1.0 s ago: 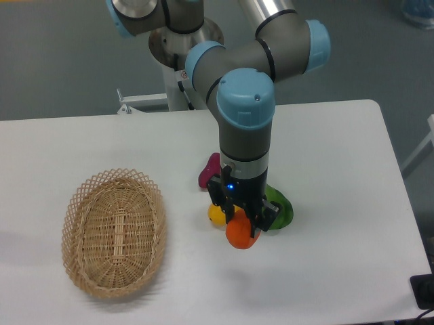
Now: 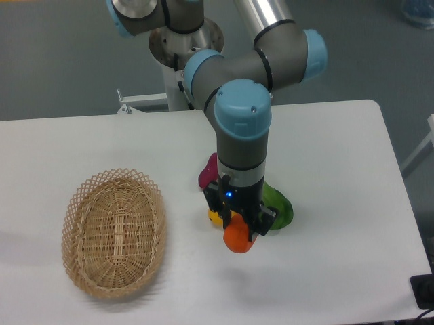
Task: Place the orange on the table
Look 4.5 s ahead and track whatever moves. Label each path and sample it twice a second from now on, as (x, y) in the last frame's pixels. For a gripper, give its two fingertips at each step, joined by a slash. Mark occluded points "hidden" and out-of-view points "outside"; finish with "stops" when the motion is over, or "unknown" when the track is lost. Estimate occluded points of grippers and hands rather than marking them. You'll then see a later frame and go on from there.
orange: (239, 236) (228, 254) (216, 257) (206, 255) (202, 252) stops
gripper: (249, 235)/(230, 226) (236, 257)/(217, 249) (227, 257)/(210, 250) (215, 256)/(198, 248) (212, 253)/(194, 245) (211, 252)/(194, 244) (213, 252)/(193, 242) (213, 251)/(192, 241) (220, 252)/(186, 235) (231, 260)/(195, 243)

